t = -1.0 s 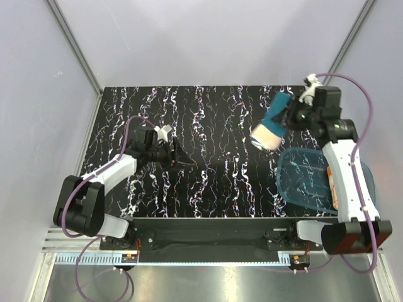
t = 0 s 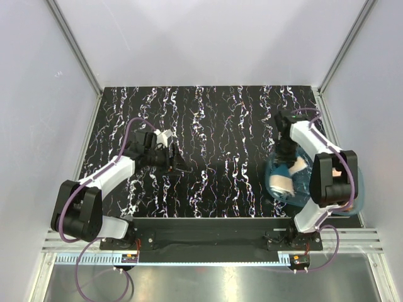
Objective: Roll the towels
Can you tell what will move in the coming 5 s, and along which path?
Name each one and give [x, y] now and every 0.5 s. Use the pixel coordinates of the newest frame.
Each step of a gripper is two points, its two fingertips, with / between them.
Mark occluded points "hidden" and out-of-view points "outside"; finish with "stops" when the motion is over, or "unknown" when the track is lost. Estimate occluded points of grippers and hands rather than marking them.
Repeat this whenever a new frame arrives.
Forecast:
teal and cream rolled towel: [283, 171] [229, 152] [227, 157] [230, 164] [238, 166] [246, 168] [255, 169] [256, 168] [241, 165] [236, 165] [240, 166]
orange rolled lemon towel: [340, 187] [280, 174] [274, 171] [274, 171] [275, 172] [277, 172] [278, 172] [278, 172] [269, 171] stops
translucent blue plastic bin: [314, 181] [257, 164] [252, 164] [251, 166] [250, 166] [250, 166] [250, 166] [248, 165] [244, 164] stops
robot's left gripper: [182, 173]/[191, 170] [179, 171]/[188, 168] [190, 152]/[199, 149] [209, 157]/[214, 157] [210, 156]/[211, 156] [210, 156]/[211, 156] [208, 156]/[209, 156] [206, 155]/[208, 155] [202, 155]/[203, 155] stops
robot's right gripper: [278, 170]/[284, 170] [222, 144]/[226, 146] [228, 163]/[232, 164] [229, 163]/[233, 164] [234, 166]/[239, 167] [244, 168]/[249, 169] [256, 171]/[267, 173] [255, 165]/[275, 167] [256, 160]/[277, 162] [237, 156]/[247, 158] [211, 156]/[211, 156]

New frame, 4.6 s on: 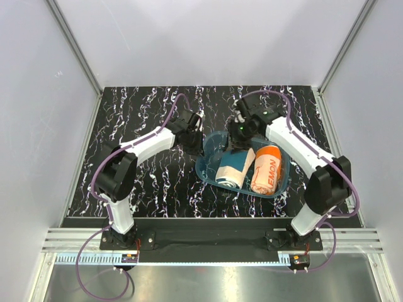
teal and cream rolled towel: [236, 165] [241, 167] [247, 168] [245, 167] [250, 165] [279, 171] [287, 173] stops
orange rolled lemon towel: [266, 170] [268, 171] [269, 171] [268, 171] [274, 167] [305, 175] [312, 178] stops
translucent blue plastic bin: [243, 164] [243, 164] [243, 164] [243, 164] [249, 163] [280, 170] [288, 172] stops
robot's left gripper: [201, 155]/[203, 155] [201, 155]/[203, 155] [201, 155]/[203, 155] [202, 156]/[203, 156] [207, 158]/[208, 158] [236, 163]/[237, 162] [233, 163]/[245, 162] [154, 133]/[177, 133] [113, 161]/[136, 155] [110, 160]/[130, 153] [118, 150]/[139, 147]
robot's right gripper: [224, 152]/[230, 153] [214, 161]/[214, 161] [236, 170]/[237, 171] [225, 165]/[238, 168] [233, 129]/[254, 134] [262, 123]/[284, 131] [258, 129]/[280, 134] [262, 137]/[282, 143] [269, 155]/[290, 164] [270, 164]/[292, 172] [270, 164]/[291, 172]

